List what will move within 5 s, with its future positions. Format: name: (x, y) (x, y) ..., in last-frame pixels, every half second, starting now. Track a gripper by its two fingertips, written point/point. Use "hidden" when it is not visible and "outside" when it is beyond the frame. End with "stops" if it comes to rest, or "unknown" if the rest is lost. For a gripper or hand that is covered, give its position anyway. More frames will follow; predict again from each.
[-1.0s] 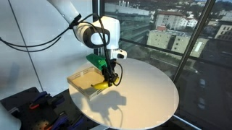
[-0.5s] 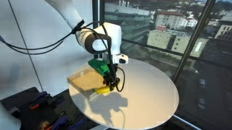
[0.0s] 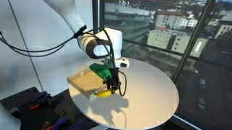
yellow banana: (108, 92) (108, 94) (108, 96) (108, 98) (107, 100) (107, 102) (107, 104) (108, 107) stops
gripper: (113, 94)/(109, 90) (113, 96)/(109, 92) (112, 98)/(109, 94) (112, 100)/(108, 96) (111, 102)/(107, 98) (110, 104)/(107, 100) (113, 105)/(106, 98) (113, 104)/(105, 96) (114, 102)/(105, 95) (113, 97)/(105, 90) (111, 93)/(103, 86)

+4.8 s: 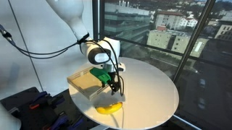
gripper: (112, 95)/(104, 88) (110, 90)/(102, 83) (107, 86)/(99, 80) (103, 82)/(95, 76) (100, 78)/(91, 72) (96, 73)/(87, 68) (92, 68)/(83, 64) (88, 66)/(79, 61) (86, 65)/(77, 60) (82, 64)/(74, 60) (80, 64)/(72, 60)

